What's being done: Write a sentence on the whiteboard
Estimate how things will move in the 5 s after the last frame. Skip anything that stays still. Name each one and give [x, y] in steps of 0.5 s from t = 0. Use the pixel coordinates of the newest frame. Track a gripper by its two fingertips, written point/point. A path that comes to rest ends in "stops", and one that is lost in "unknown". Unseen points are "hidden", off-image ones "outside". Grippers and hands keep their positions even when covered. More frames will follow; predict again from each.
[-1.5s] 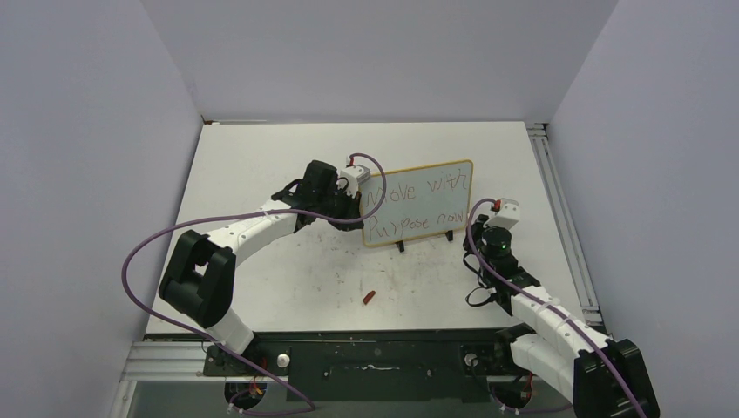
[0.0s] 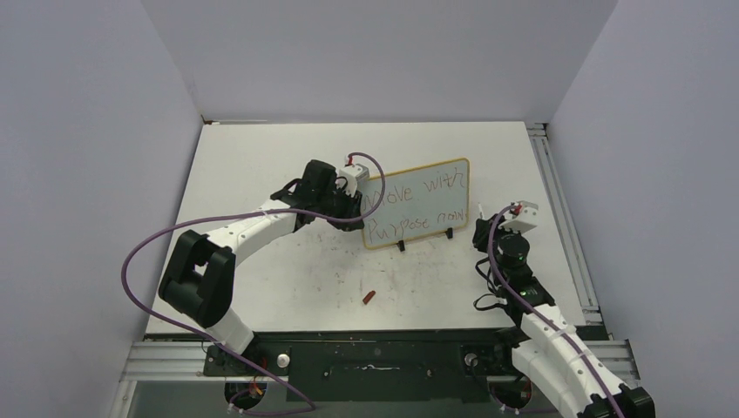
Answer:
white marker pen: [483, 219] [472, 223] [461, 226] [454, 232] [448, 239] [442, 244] [440, 244] [426, 246] [413, 252] [400, 266] [391, 278]
red marker cap: [368, 297] [368, 297] [368, 297] hidden hidden hidden hidden hidden [361, 261] [357, 276] [354, 286]
robot's left gripper: [359, 222]/[363, 225] [353, 215]/[367, 224] [325, 217]/[349, 228] [347, 282]/[368, 294] [358, 294]/[376, 306] [363, 294]/[376, 302] [364, 297]/[369, 301] [365, 293]/[367, 295] [351, 259]/[354, 261] [351, 285]/[352, 288] [352, 287]/[353, 290]
robot's right gripper: [480, 220]/[485, 222] [482, 223]/[487, 224] [459, 230]/[463, 230] [442, 245]/[445, 244] [443, 246]/[447, 245] [443, 247]/[447, 247] [443, 247]/[447, 246] [439, 250]/[442, 249] [414, 257]/[416, 255] [397, 269]/[397, 267] [398, 279]/[399, 276]

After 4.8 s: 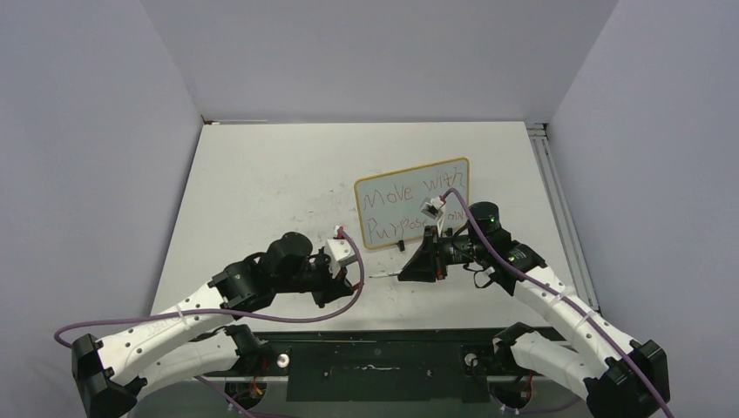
white marker pen: [391, 275] [388, 280] [385, 282] [384, 281] [382, 282] [381, 285] [378, 293] [376, 298] stops
red marker cap: [354, 286] [355, 287] [356, 287] [356, 288] [356, 288] [354, 291] [351, 299] [349, 305] [348, 308] [352, 306] [353, 303]
robot's left gripper: [352, 287]/[353, 289] [352, 288]/[353, 290] [352, 288]/[353, 291] [352, 288]/[353, 291] [352, 288]/[353, 291] [353, 290]/[354, 292] [348, 301]/[349, 304] [344, 306]/[345, 309] [344, 310]/[345, 313] [347, 303]/[347, 307] [349, 301]/[349, 304]
robot's right gripper: [398, 277]/[399, 274] [396, 281]/[397, 278] [394, 283]/[394, 281] [393, 282]/[393, 279] [392, 282]/[392, 280] [390, 285]/[391, 282] [385, 296]/[385, 294] [382, 302]/[382, 299] [381, 303]/[381, 301] stops

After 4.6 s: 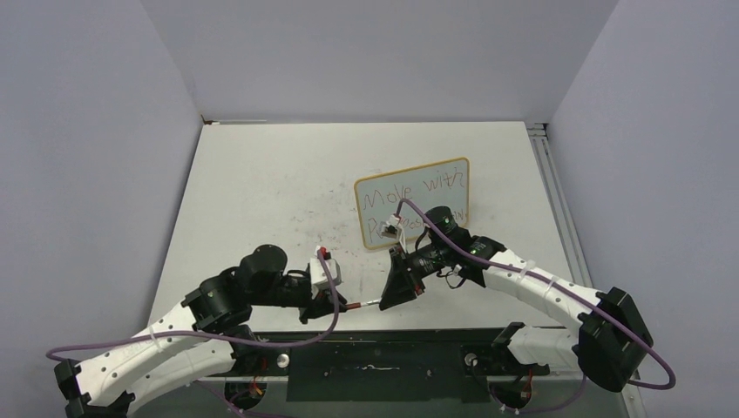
white marker pen: [373, 303] [372, 300] [371, 305] [370, 308] [367, 303] [380, 279] [404, 250] [428, 229] [437, 223] stops
red marker cap: [352, 306] [353, 303] [354, 307] [354, 311] hidden [286, 410] [288, 409] [288, 409] [284, 409] [278, 410] [288, 410]
robot's left gripper: [347, 303]/[347, 306] [349, 301]/[349, 304] [350, 305]/[351, 308] [350, 308]/[351, 311] [366, 285]/[368, 290] [342, 254]/[359, 273] [331, 282]/[349, 288] [331, 356]/[347, 358] [301, 390]/[317, 388] [279, 400]/[301, 399] [285, 399]/[307, 397]
robot's right gripper: [380, 307]/[379, 305] [377, 304]/[377, 302] [376, 308]/[376, 306] [375, 311]/[375, 309] [370, 313]/[370, 311] [385, 281]/[387, 279] [406, 254]/[410, 252] [429, 235]/[433, 233] [439, 231]/[443, 229] stops

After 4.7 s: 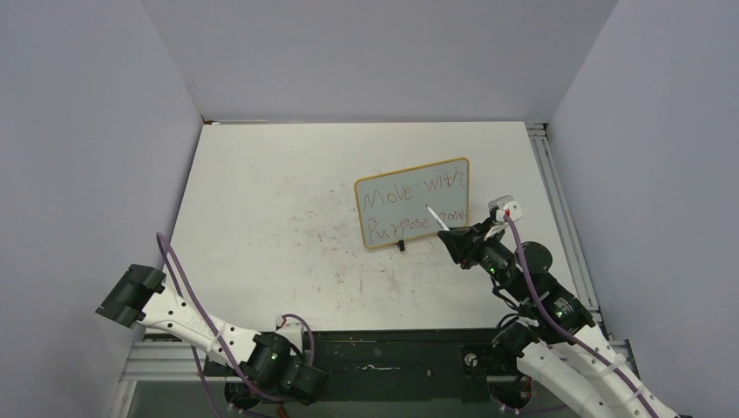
white marker pen: [440, 222] [441, 222] [441, 223] [441, 223] [441, 223] [446, 222] [451, 221] [436, 224] [411, 233] [397, 245] [396, 246]
red marker cap: [282, 411] [292, 409] [297, 408] [298, 408] [301, 409] hidden hidden hidden [366, 235] stops
robot's left gripper: [282, 399]/[303, 398] [288, 400]/[310, 397] [290, 398]/[309, 395] [287, 404]/[306, 401] [293, 406]/[308, 403] [309, 408]/[312, 408] [327, 334]/[329, 332] [354, 256]/[355, 254] [364, 233]/[364, 231] stops
robot's right gripper: [440, 231]/[445, 229] [440, 232]/[444, 229] [441, 232]/[445, 230] [441, 232]/[445, 230] [441, 232]/[445, 230] [441, 232]/[445, 230] [450, 230]/[454, 228] [435, 230]/[439, 227] [408, 242]/[411, 239] [396, 253]/[400, 250] [396, 254]/[399, 250]

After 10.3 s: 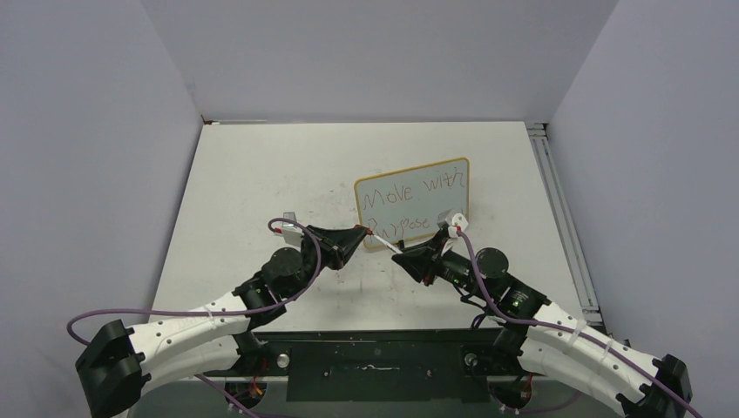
white marker pen: [393, 247] [393, 247] [392, 247] [391, 248] [390, 248] [392, 245] [395, 241] [398, 232] stops
red marker cap: [366, 231] [367, 231] [368, 231] [368, 232] [368, 233] [372, 230] [376, 226] [382, 214] stops
robot's left gripper: [364, 230]/[364, 228] [365, 231]/[365, 229] [367, 231]/[367, 230] [366, 231]/[366, 230] [367, 232]/[367, 230] [370, 236]/[370, 235] [378, 229]/[378, 228] [382, 227]/[386, 220] [372, 215]/[383, 208] [374, 213]/[383, 208] [378, 213]/[381, 212]
robot's right gripper: [393, 255]/[396, 252] [393, 255]/[396, 252] [394, 255]/[397, 251] [391, 257]/[394, 253] [391, 257]/[394, 254] [390, 256]/[393, 253] [391, 246]/[395, 243] [396, 236]/[399, 233] [397, 235]/[400, 232] [394, 238]/[397, 235] [393, 240]/[395, 236]

